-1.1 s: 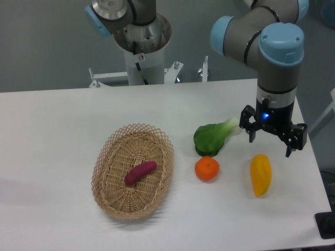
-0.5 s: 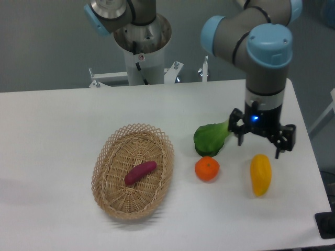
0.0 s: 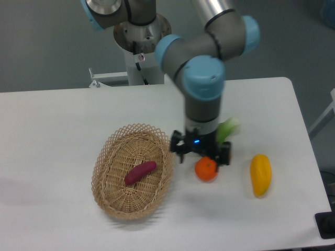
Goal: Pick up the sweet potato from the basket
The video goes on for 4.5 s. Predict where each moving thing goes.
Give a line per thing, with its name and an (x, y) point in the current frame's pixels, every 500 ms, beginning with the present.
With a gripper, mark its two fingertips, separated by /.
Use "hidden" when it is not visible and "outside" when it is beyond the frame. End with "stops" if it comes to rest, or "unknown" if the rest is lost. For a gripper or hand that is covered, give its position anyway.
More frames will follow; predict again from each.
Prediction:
purple sweet potato: (140, 173) (140, 173) (140, 173) (140, 173) (140, 172) (146, 173) (173, 175) (222, 172) (259, 162) (270, 158)
gripper: (215, 168)/(183, 161) (166, 175)/(139, 166) (150, 180)/(125, 169) (146, 180)/(123, 168) (140, 178)/(131, 172) (140, 178)/(134, 174) (169, 183)/(161, 179) (224, 177)/(215, 173) (264, 165)/(254, 161) (271, 164)/(261, 159)

